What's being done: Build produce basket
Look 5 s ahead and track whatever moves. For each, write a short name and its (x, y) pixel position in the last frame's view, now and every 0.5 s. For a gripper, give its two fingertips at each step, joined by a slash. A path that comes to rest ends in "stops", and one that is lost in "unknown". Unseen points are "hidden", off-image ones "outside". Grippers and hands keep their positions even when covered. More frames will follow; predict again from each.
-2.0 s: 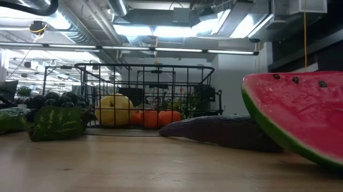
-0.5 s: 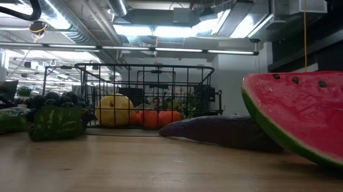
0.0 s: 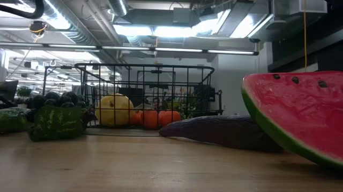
green pear: hidden (36, 20) hidden hidden hidden (188, 100) (186, 104) stops
robot's left gripper: outside outside outside outside (160, 14)/(160, 14) (150, 27)/(156, 23) (136, 16)/(140, 7) (74, 38)/(78, 28) (37, 66)/(44, 60) (44, 91)/(59, 80) (56, 108)/(75, 100)
robot's right gripper: outside/(330, 30) outside/(314, 30) outside/(287, 8) outside outside outside outside outside outside stops

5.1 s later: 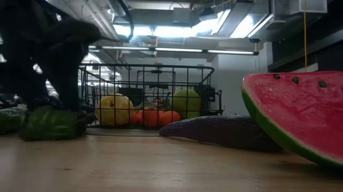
dark grape bunch with leaf: (55, 116) (40, 121) (28, 106) hidden (133, 8) (131, 39) (134, 86) (136, 97) stops
robot's left gripper: (54, 117)/(75, 110) (39, 139)/(59, 129) (57, 86)/(65, 71) outside (144, 9)/(148, 2) (140, 30)/(149, 17) (129, 46)/(141, 33) outside outside outside outside
robot's right gripper: outside outside outside outside outside outside outside outside (268, 62)/(290, 78) (232, 116)/(253, 116) (244, 152)/(264, 145)

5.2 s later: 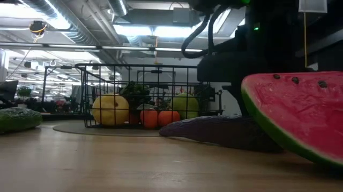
elongated pink-red fruit: hidden hidden hidden (183, 21) (184, 105) stops
robot's right gripper: (246, 152)/(261, 146) (229, 58)/(233, 60) outside (159, 9)/(165, 12) (158, 26)/(172, 32) outside outside outside outside outside outside

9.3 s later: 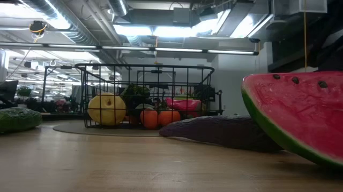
rounded red fruit: hidden hidden hidden hidden hidden hidden hidden hidden hidden (275, 6) (218, 5)

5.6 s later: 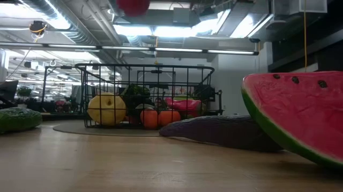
rounded red fruit: (133, 3) (113, 68) (121, 98) stops
robot's left gripper: outside outside outside outside outside outside outside outside/(5, 75) outside/(28, 87) (0, 114)/(31, 112) outside/(12, 116)
robot's right gripper: outside (118, 22)/(122, 27) outside/(113, 13) (179, 18)/(189, 45) outside outside outside outside outside outside outside

